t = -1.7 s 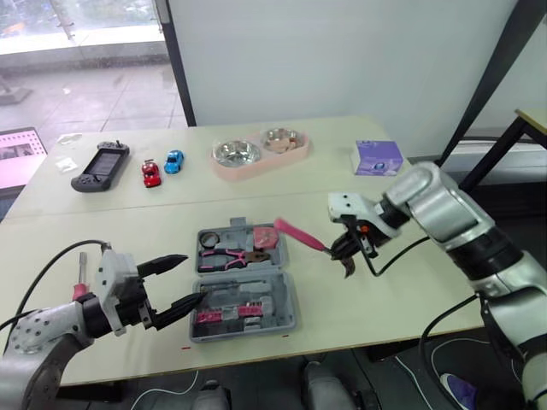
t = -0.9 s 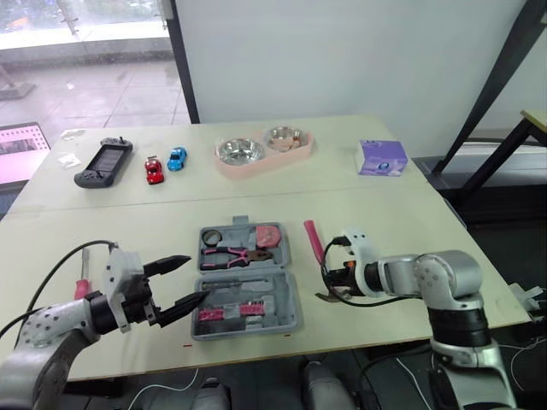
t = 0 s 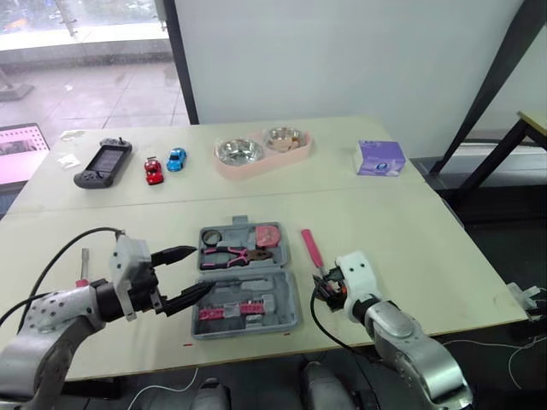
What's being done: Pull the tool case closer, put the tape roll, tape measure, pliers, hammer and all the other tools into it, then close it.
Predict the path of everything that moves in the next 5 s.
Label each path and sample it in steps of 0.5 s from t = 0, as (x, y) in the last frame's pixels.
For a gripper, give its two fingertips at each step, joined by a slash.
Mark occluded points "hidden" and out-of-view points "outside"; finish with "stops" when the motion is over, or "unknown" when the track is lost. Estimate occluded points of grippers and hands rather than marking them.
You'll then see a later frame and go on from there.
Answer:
pink-handled hammer: (321, 269) (321, 270) (322, 249) (300, 252) (263, 280) (239, 292) (236, 296) (228, 299) stops
pink-handled screwdriver: (83, 284) (84, 284) (83, 284) (80, 285) (79, 286) (79, 286) (79, 286) (71, 293) stops
left gripper: (197, 249)/(216, 282) (195, 252)/(213, 287) (184, 254)/(203, 288) (170, 267)/(186, 303) (158, 288)/(169, 332) (154, 298)/(160, 346) (155, 307)/(162, 354) (153, 308)/(162, 356) (153, 308)/(163, 354) (155, 305)/(164, 351) (155, 303)/(165, 348)
right gripper: (322, 275)/(326, 280) (322, 274)/(325, 280) (323, 254)/(326, 260) (307, 255)/(309, 261) (277, 278)/(278, 285) (256, 288)/(256, 295) (251, 291)/(251, 298) (243, 295)/(243, 302) (242, 296)/(242, 303) (241, 293)/(243, 306) (241, 292)/(243, 307)

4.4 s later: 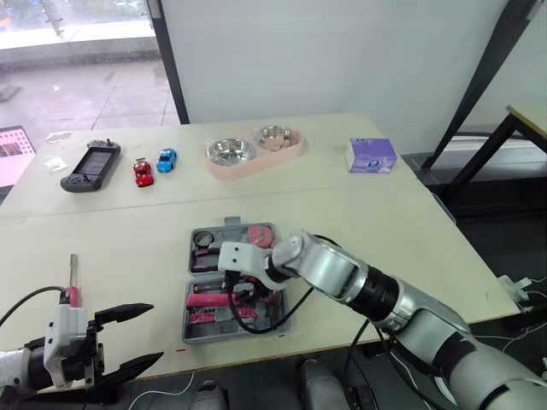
pink-handled screwdriver: (73, 292) (73, 292) (73, 292) (75, 293) (76, 295) (70, 308) (64, 307) (62, 305) stops
left gripper: (155, 306)/(164, 352) (155, 303)/(165, 348) (156, 302)/(167, 347) (157, 302)/(168, 347) (157, 303)/(168, 347) (157, 302)/(169, 346) (158, 300)/(170, 344) stops
right gripper: (241, 293)/(243, 306) (240, 292)/(242, 307) (245, 294)/(246, 307) (245, 295)/(246, 308) (244, 296)/(245, 309) (240, 300)/(241, 313) (243, 298)/(244, 311) (249, 299)/(250, 310) (253, 299)/(253, 310) (249, 299)/(250, 310) (242, 300)/(243, 310)

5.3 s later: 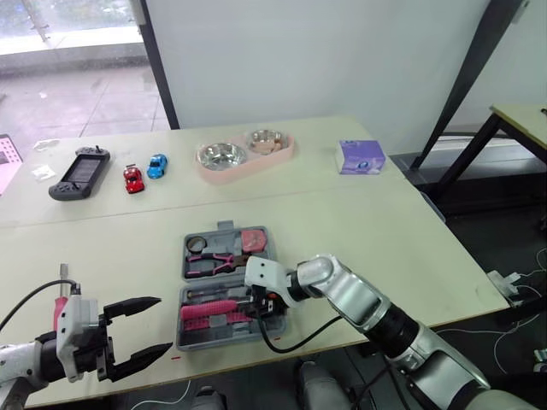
left gripper: (162, 300)/(173, 343) (160, 301)/(171, 345) (158, 303)/(169, 346) (155, 306)/(167, 349) (150, 312)/(164, 356) (150, 313)/(163, 358) (150, 313)/(163, 358) (151, 311)/(164, 356) (151, 309)/(165, 353) stops
right gripper: (241, 302)/(243, 309) (245, 300)/(246, 308) (248, 299)/(249, 306) (251, 298)/(252, 304) (252, 296)/(252, 303) (246, 296)/(246, 302) (245, 296)/(245, 302) (244, 294)/(244, 304) (236, 290)/(236, 311) (216, 292)/(219, 304) (217, 295)/(222, 301)

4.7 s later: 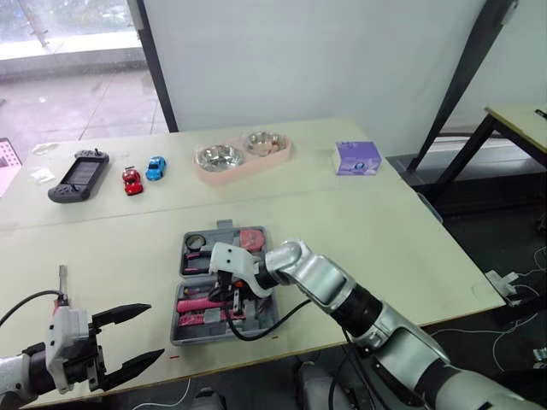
pink-handled screwdriver: (61, 305) (61, 305) (65, 304) (63, 305) (66, 301) (62, 304) (56, 310) (71, 296) (71, 296) (74, 294) (75, 294)
left gripper: (151, 306)/(165, 349) (152, 307)/(165, 349) (154, 306)/(167, 348) (143, 300)/(159, 340) (88, 313)/(113, 343) outside (0, 346)/(13, 365) (68, 296)/(74, 295) (58, 299)/(85, 301) (60, 302)/(82, 302) (66, 301)/(81, 300)
right gripper: (209, 295)/(215, 300) (222, 296)/(226, 302) (223, 298)/(227, 303) (224, 274)/(225, 278) (301, 252)/(299, 260) (392, 260)/(378, 276) (421, 266)/(400, 286) (302, 244)/(295, 283) (274, 255)/(273, 303) stops

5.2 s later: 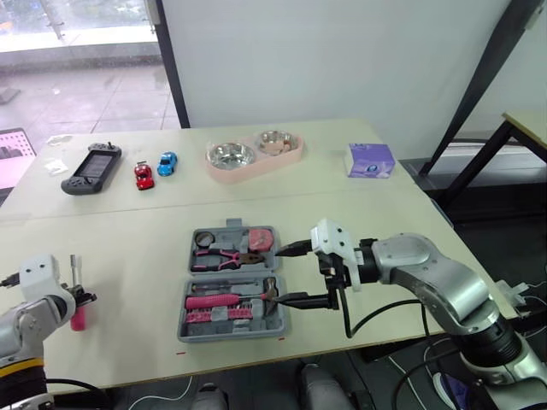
pink-handled screwdriver: (76, 294) (121, 237) (186, 304) (212, 323) (221, 325) (229, 328) (231, 326) (234, 324) stops
left gripper: (68, 301)/(81, 300) (119, 231)/(130, 237) (179, 298)/(185, 310) (210, 316)/(211, 329) (220, 320)/(220, 333) (227, 323)/(227, 336) (228, 322)/(228, 335) (229, 320)/(229, 333) (226, 317)/(228, 329) (234, 318)/(235, 323) (231, 316)/(232, 320)
right gripper: (274, 254)/(273, 300) (276, 251)/(270, 296) (290, 260)/(288, 305) (288, 275)/(291, 326) (292, 280)/(294, 330) (295, 281)/(297, 331) (295, 281)/(297, 331) (296, 282)/(296, 331) (295, 284)/(295, 333) stops

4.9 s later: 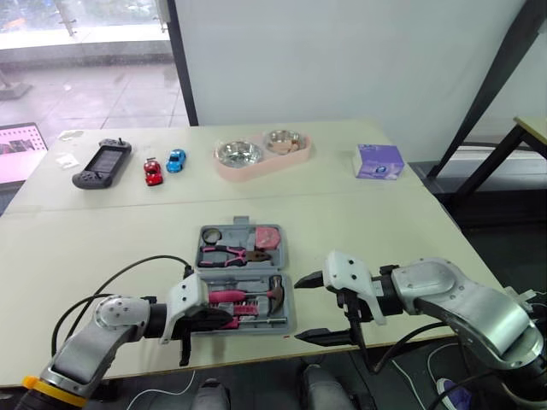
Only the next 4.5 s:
pink-handled hammer: (237, 296) (237, 296) (237, 297) (234, 298) (233, 298) (232, 298) (235, 298) (237, 300) (239, 305) (240, 309)
pink-handled screwdriver: (237, 323) (236, 324) (235, 324) (234, 326) (233, 326) (233, 325) (235, 325) (237, 328) (240, 333) (243, 338)
grey tool case: (239, 280) (239, 281) (238, 282) (235, 283) (234, 283) (233, 283) (236, 282) (239, 285) (240, 289) (242, 294)
left gripper: (232, 316)/(232, 320) (230, 317)/(231, 321) (230, 317)/(231, 321) (182, 270)/(183, 273) (117, 287)/(130, 298) (97, 282)/(120, 304) (156, 273)/(165, 282) (186, 274)/(188, 277) (192, 280)/(195, 282) (198, 286)/(201, 288)
right gripper: (293, 287)/(294, 337) (295, 288)/(295, 338) (296, 289)/(296, 339) (319, 262)/(312, 299) (361, 249)/(346, 278) (365, 251)/(350, 278) (319, 270)/(316, 281) (295, 278)/(297, 282) (289, 277)/(291, 281) (283, 276)/(285, 281)

